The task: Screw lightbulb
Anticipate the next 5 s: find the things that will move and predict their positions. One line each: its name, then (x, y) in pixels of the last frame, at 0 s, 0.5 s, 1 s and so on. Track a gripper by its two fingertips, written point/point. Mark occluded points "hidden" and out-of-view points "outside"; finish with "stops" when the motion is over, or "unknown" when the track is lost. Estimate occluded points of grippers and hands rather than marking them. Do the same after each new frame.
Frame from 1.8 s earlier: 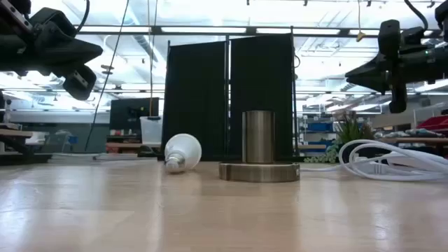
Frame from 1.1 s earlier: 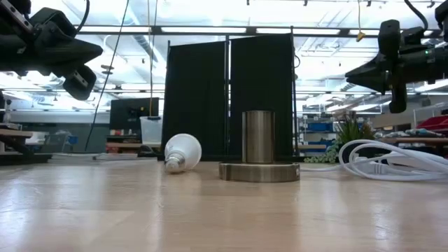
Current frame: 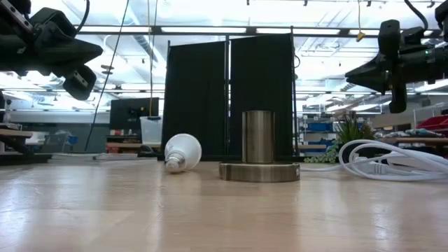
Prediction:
robot's left gripper: (102, 58)/(101, 57) (102, 58)/(101, 57) (103, 53)/(103, 53) (101, 20)/(101, 19) (111, 31)/(110, 30) (121, 50)/(120, 48) (148, 62)/(146, 51) (180, 79)/(181, 70) (193, 64)/(194, 54) (179, 92)/(183, 85) (165, 107)/(168, 98)
robot's right gripper: (345, 76)/(347, 80) (345, 76)/(347, 80) (345, 76)/(347, 80) (345, 76)/(347, 80) (345, 76)/(347, 80) (345, 75)/(346, 79) (343, 54)/(343, 59) (349, 29)/(347, 34) (346, 41)/(344, 45) (348, 35)/(346, 40) (332, 62)/(328, 72)

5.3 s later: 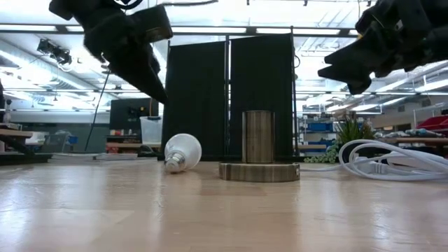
white light bulb: (183, 153) (183, 153) (166, 153) (142, 153) (117, 153) (105, 153) (97, 153) stops
robot's left gripper: (173, 108)/(170, 106) (195, 123)/(187, 131) (217, 132)/(212, 140) (185, 146)/(180, 153) (183, 124)/(173, 126) (127, 111)/(113, 117) (123, 140)/(111, 155) (128, 135)/(119, 149) (116, 101)/(102, 107) (24, 72)/outside (23, 146)/(2, 156)
robot's right gripper: (323, 61)/(317, 73) (310, 63)/(304, 76) (300, 68)/(297, 81) (301, 68)/(297, 81) (301, 71)/(297, 83) (300, 69)/(296, 81) (299, 66)/(295, 79) stops

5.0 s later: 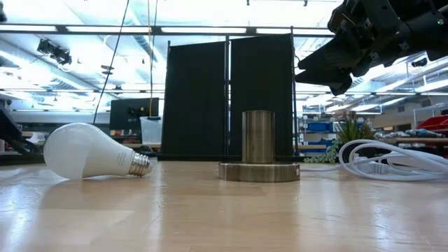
white light bulb: (94, 153) (98, 149) (105, 141) (112, 134) (125, 117) (143, 93) (160, 69) (165, 64) (164, 71) (175, 72) (181, 70)
brushed metal lamp base: (259, 150) (259, 150) (259, 150) (259, 150) (251, 150) (237, 150) (222, 150) (205, 150) (191, 150) stops
coiled white power cord: (392, 162) (392, 162) (392, 162) (392, 162) (388, 162) (380, 163) (372, 163) (350, 163) (328, 162) stops
robot's left gripper: (26, 148)/(6, 159) (78, 159)/(70, 176) (110, 163)/(110, 180) (114, 165)/(112, 179) (162, 118)/(163, 128) (189, 94)/(188, 98) (185, 82)/(180, 87) (173, 80)/(166, 87) (164, 91)/(159, 97) (183, 84)/(180, 86) (186, 87)/(182, 88)
robot's right gripper: (297, 67)/(294, 78) (296, 67)/(293, 79) (296, 67)/(293, 79) (297, 67)/(294, 80) (305, 87)/(301, 98) (294, 123)/(291, 134) (249, 136)/(251, 143) (203, 124)/(210, 128) (201, 125)/(207, 128) (206, 114)/(212, 119) (208, 92)/(216, 94)

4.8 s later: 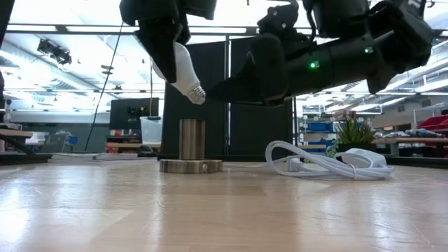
white light bulb: (177, 71) (189, 68) (184, 71) (180, 71) (190, 70) (196, 78) (192, 85) (192, 95) stops
robot's left gripper: (181, 88)/(177, 89) (194, 85)/(191, 85) (189, 87)/(184, 88) (187, 88)/(180, 89) (200, 83)/(195, 85) (204, 93)/(201, 91) (198, 102)/(196, 99) (198, 114)/(196, 112) (199, 112)/(195, 106) (193, 104)/(188, 102) (179, 96)/(171, 95)
robot's right gripper: (209, 95)/(217, 98) (201, 84)/(209, 88) (205, 88)/(213, 90) (206, 82)/(215, 84) (207, 87)/(215, 88) (219, 100)/(226, 100) (223, 101)/(230, 101) (224, 101)/(231, 102) (224, 102)/(231, 103) (224, 103)/(231, 104) (229, 112)/(235, 112)

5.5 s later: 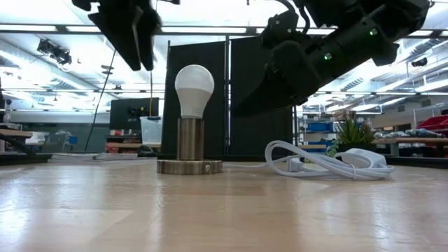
white light bulb: (194, 93) (194, 93) (194, 93) (194, 93) (197, 94) (197, 94) (205, 92) (213, 89) (228, 92) (244, 95) (244, 95)
brushed metal lamp base: (190, 150) (190, 150) (190, 150) (190, 150) (194, 150) (194, 150) (197, 147) (200, 145) (215, 147) (233, 150) (233, 150)
coiled white power cord: (328, 162) (328, 162) (328, 162) (328, 162) (330, 162) (330, 162) (330, 162) (330, 162) (343, 163) (359, 163) (359, 163)
robot's left gripper: (153, 77)/(143, 77) (147, 114)/(142, 119) (166, 126)/(167, 128) (176, 132)/(181, 133) (193, 145)/(201, 148) (194, 148)/(200, 152) (197, 146)/(202, 148) (199, 143)/(204, 144) (210, 156)/(217, 158) (223, 160)/(232, 162) (223, 160)/(232, 163)
robot's right gripper: (234, 113)/(238, 114) (244, 115)/(243, 113) (246, 81)/(240, 83) (244, 57)/(235, 62) (246, 64)/(235, 69) (241, 63)/(231, 68) (241, 64)/(232, 69) (239, 60)/(230, 67) (245, 60)/(235, 68) (254, 67)/(239, 71) (279, 78)/(262, 81)

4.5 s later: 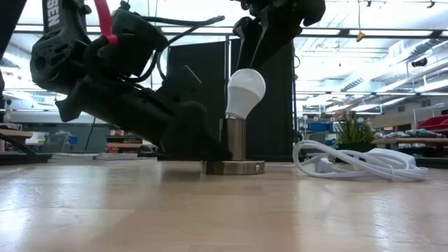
white light bulb: (244, 95) (244, 95) (240, 94) (236, 93) stops
robot's left gripper: (223, 160)/(232, 162) (223, 160)/(232, 162) (223, 161)/(231, 163) (223, 161)/(231, 163) (222, 161)/(231, 164) (222, 161)/(231, 164) (223, 161)/(232, 163) (223, 160)/(232, 162) (224, 161)/(233, 163) (226, 161)/(235, 162) (229, 156)/(240, 156)
robot's right gripper: (254, 67)/(239, 71) (278, 78)/(261, 80) (267, 68)/(251, 74) (261, 65)/(246, 72) (260, 67)/(247, 71) (251, 61)/(238, 67) (245, 70)/(232, 75) (250, 60)/(236, 67) (243, 70)/(228, 75) (247, 75)/(231, 81) (247, 75)/(231, 81)

